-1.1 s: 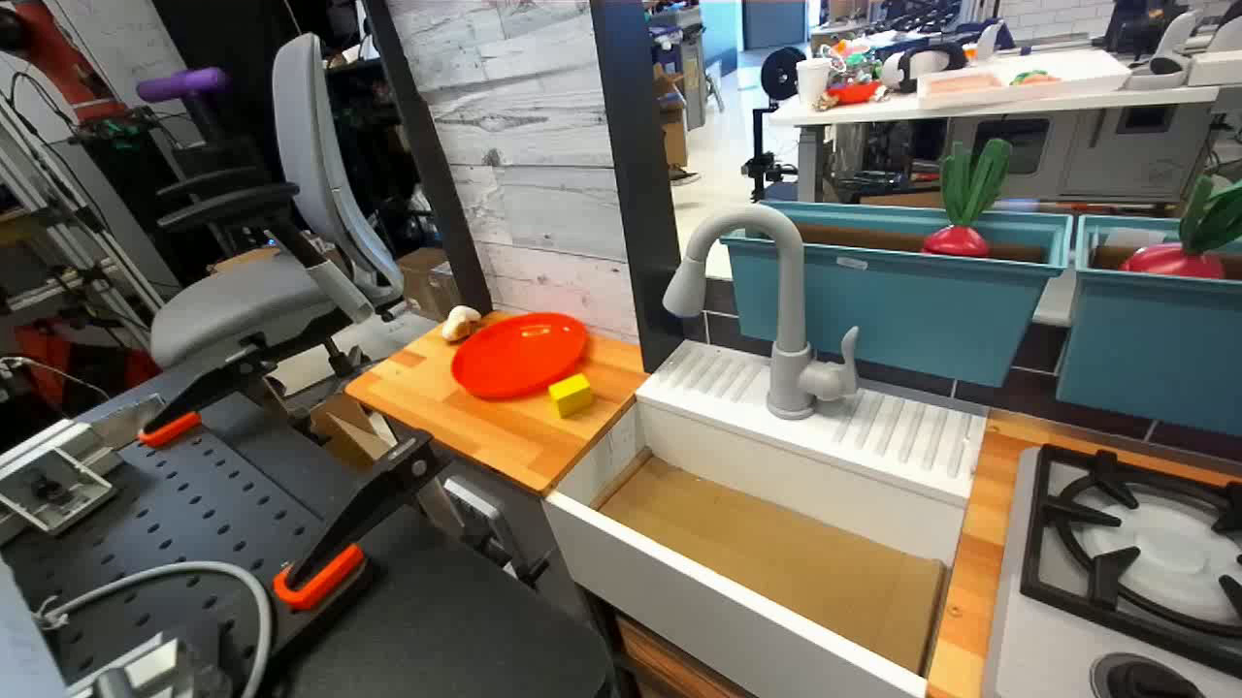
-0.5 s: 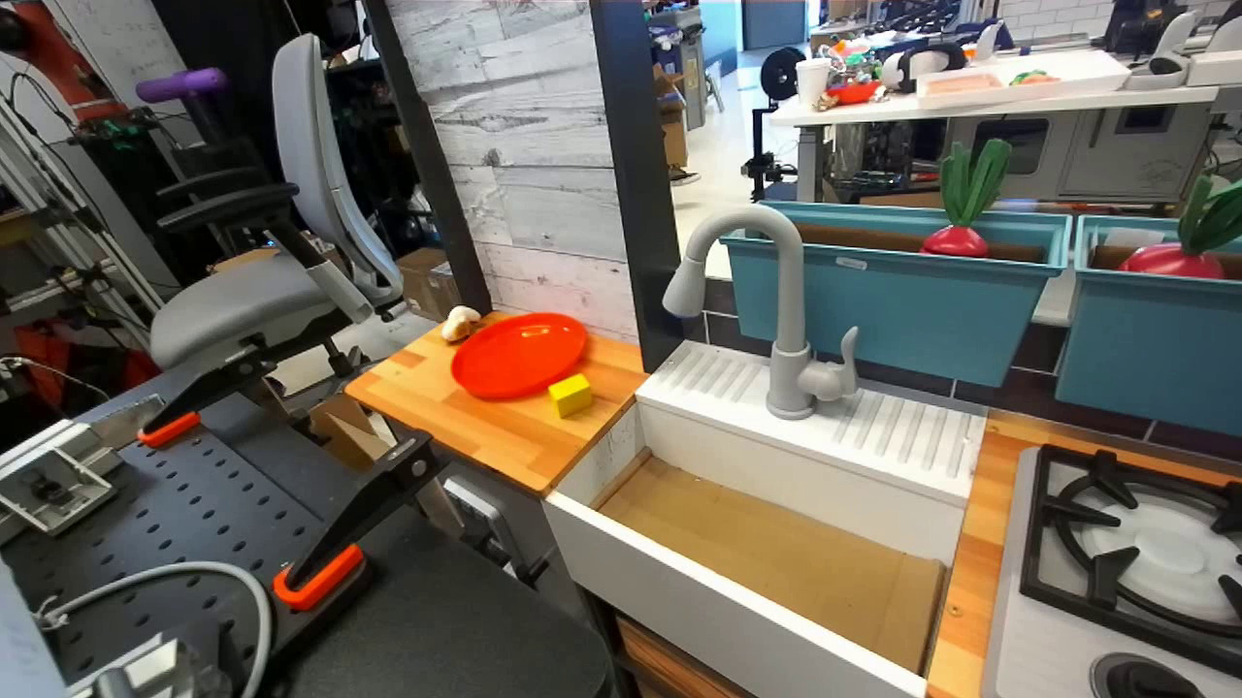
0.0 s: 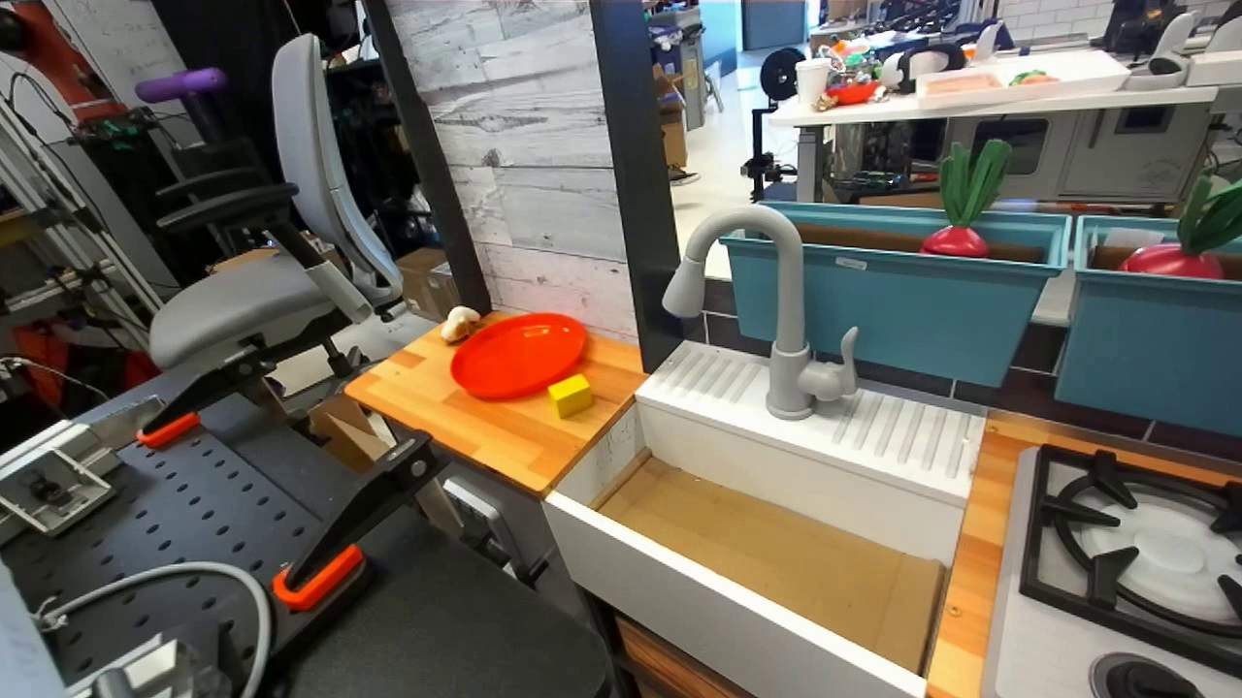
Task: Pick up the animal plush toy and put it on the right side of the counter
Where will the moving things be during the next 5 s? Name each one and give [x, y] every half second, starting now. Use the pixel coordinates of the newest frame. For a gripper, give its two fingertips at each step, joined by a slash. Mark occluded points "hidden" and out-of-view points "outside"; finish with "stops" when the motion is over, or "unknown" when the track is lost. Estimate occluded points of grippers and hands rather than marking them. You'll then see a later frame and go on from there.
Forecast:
white and brown plush animal: [460, 324] [460, 324] [460, 324] [460, 324] [460, 324] [460, 324] [459, 324] [453, 325] [443, 329] [432, 332] [421, 335]
gripper: outside/[159, 0] [383, 195]/[312, 197] [388, 195]/[317, 197] [412, 229]/[352, 235] [432, 294]/[377, 300] [460, 310]/[411, 317] [482, 315]/[444, 319] [471, 324]/[459, 325] [433, 312]/[426, 313] [411, 297]/[403, 298] [455, 336]/[447, 335]

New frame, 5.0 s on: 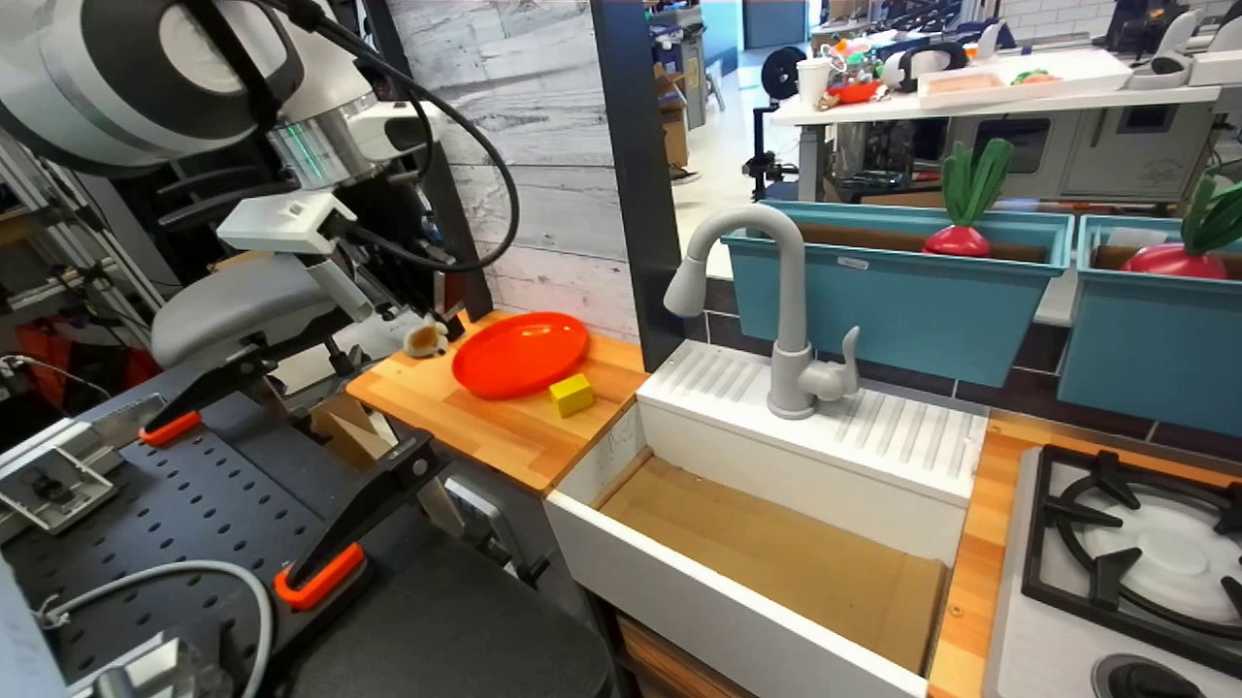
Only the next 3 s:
white and brown plush animal: [421, 335] [464, 379] [492, 407] [501, 410] [506, 412] [493, 409] [512, 409]
gripper: [455, 336]/[447, 335] [495, 389]/[486, 385] [520, 410]/[511, 406] [530, 417]/[519, 412] [535, 416]/[494, 400] [493, 380]/[438, 369] [438, 321]/[384, 322]

